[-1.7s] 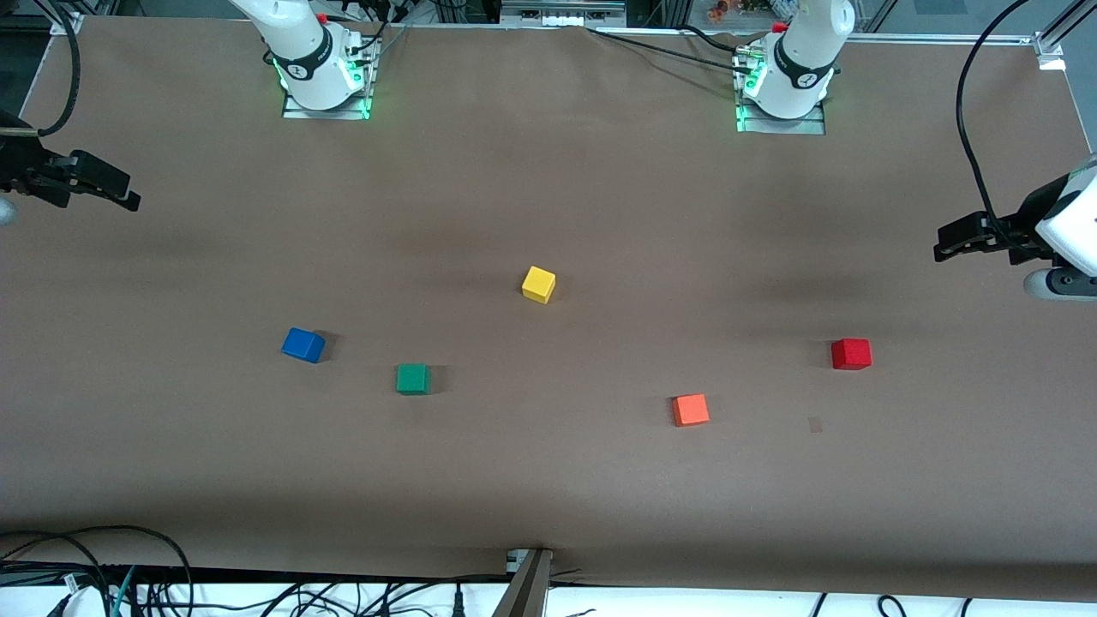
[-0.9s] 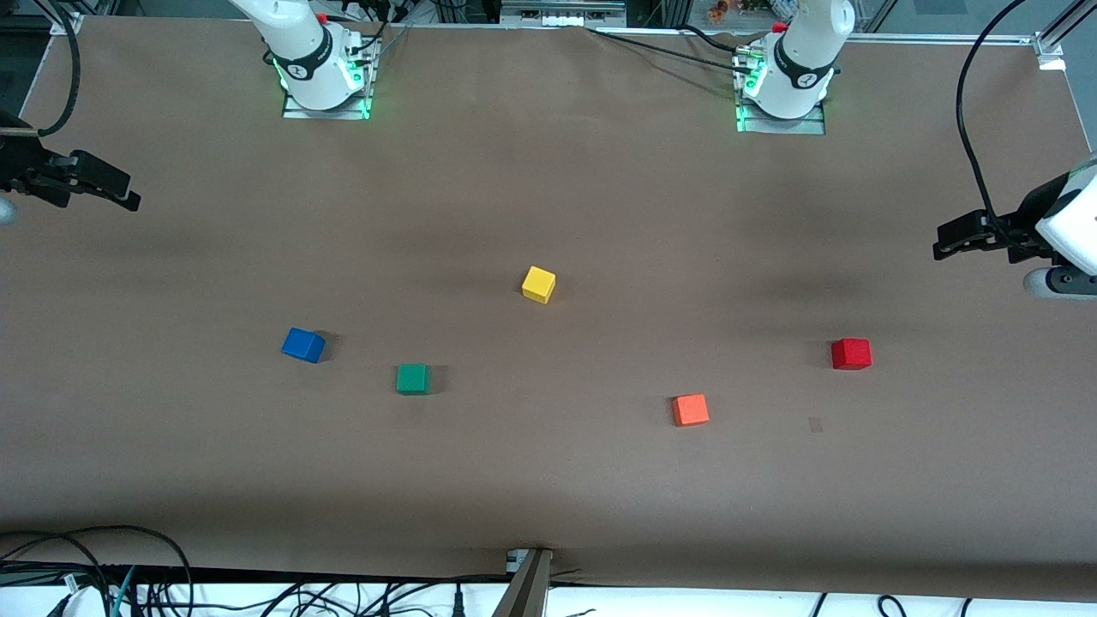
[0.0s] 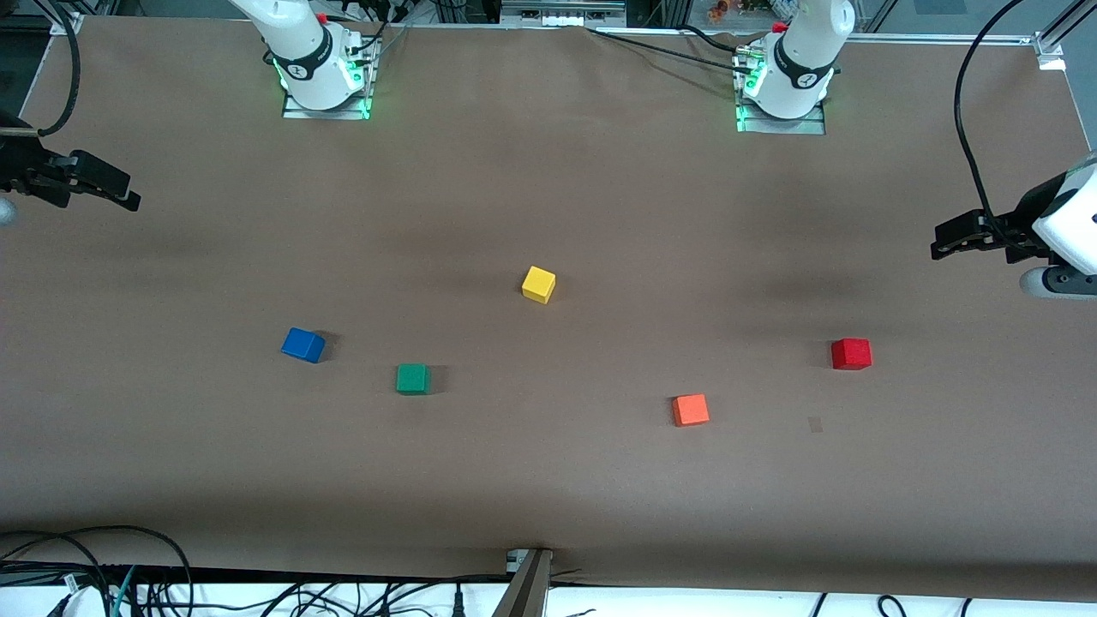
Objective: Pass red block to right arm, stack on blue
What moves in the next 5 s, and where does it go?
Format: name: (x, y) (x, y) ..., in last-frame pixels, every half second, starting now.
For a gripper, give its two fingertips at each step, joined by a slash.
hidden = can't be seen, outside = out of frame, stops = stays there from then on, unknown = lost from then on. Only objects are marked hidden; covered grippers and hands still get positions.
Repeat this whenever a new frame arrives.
red block: (852, 353) (852, 353) (852, 353) (852, 353) (852, 353) (852, 353) (852, 353) (852, 353) (852, 353) (857, 356) (875, 351)
robot's left gripper: (934, 252)/(1003, 255) (945, 253)/(1014, 255) (952, 255)/(1021, 256) (956, 252)/(1023, 252) (933, 259)/(995, 258) (876, 292)/(929, 287) (842, 316)/(890, 311) (834, 340)/(879, 338) (834, 347)/(876, 345) (842, 350)/(869, 351) (867, 346)/(897, 352)
robot's right gripper: (70, 201)/(134, 205) (70, 201)/(134, 205) (70, 201)/(134, 205) (70, 201)/(134, 205) (70, 201)/(134, 205) (70, 201)/(134, 205) (70, 201)/(134, 205) (69, 210)/(134, 214) (77, 221)/(141, 224) (94, 225)/(158, 226) (100, 227)/(161, 228)

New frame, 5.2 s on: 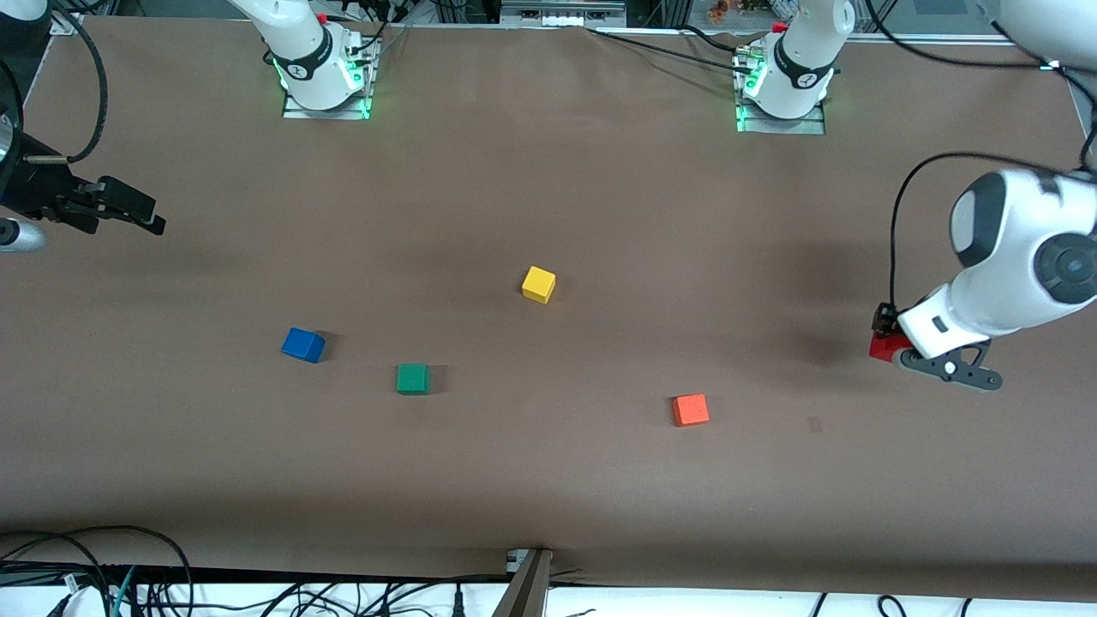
red block: (888, 344) (852, 334) (768, 314) (657, 267) (546, 218) (496, 211) (449, 206) (446, 207) stops
robot's left gripper: (881, 332)/(913, 342) (846, 315)/(872, 337) (768, 295)/(779, 325) (670, 257)/(668, 290) (557, 203)/(547, 237) (477, 189)/(470, 226) (457, 188)/(452, 225) (457, 189)/(452, 225) (457, 189)/(451, 226) (458, 188)/(452, 231) (480, 201)/(474, 266)
robot's right gripper: (98, 227)/(159, 229) (98, 228)/(159, 229) (174, 234)/(222, 233) (280, 239)/(314, 233) (354, 258)/(356, 259) (410, 221)/(398, 216) (436, 188)/(424, 183) (447, 194)/(430, 193) (451, 202)/(438, 204) stops

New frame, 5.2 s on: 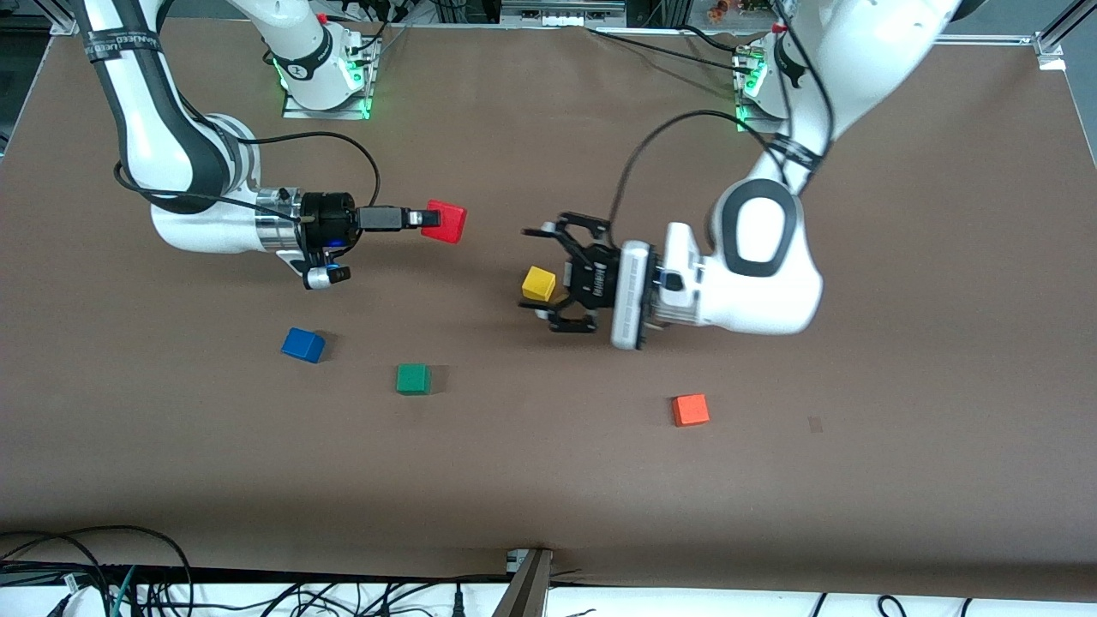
red block: (442, 221) (393, 254) (306, 290) (291, 332) (298, 348) (298, 347) (298, 345) (296, 341) stops
robot's left gripper: (527, 234)/(523, 299) (702, 237)/(708, 299) (853, 223)/(891, 280) (904, 203)/(975, 241) (918, 227)/(998, 227) (929, 217)/(1002, 222) (936, 211)/(1008, 218) (922, 204)/(994, 210) (926, 209)/(997, 213) stops
robot's right gripper: (444, 220)/(442, 219) (383, 251)/(399, 251) (290, 287)/(318, 284) (262, 337)/(292, 328) (278, 347)/(307, 337) (279, 344)/(308, 334) (280, 343)/(309, 333) (267, 343)/(305, 330) (222, 323)/(280, 318) (108, 254)/(175, 267) (48, 235)/(108, 254)

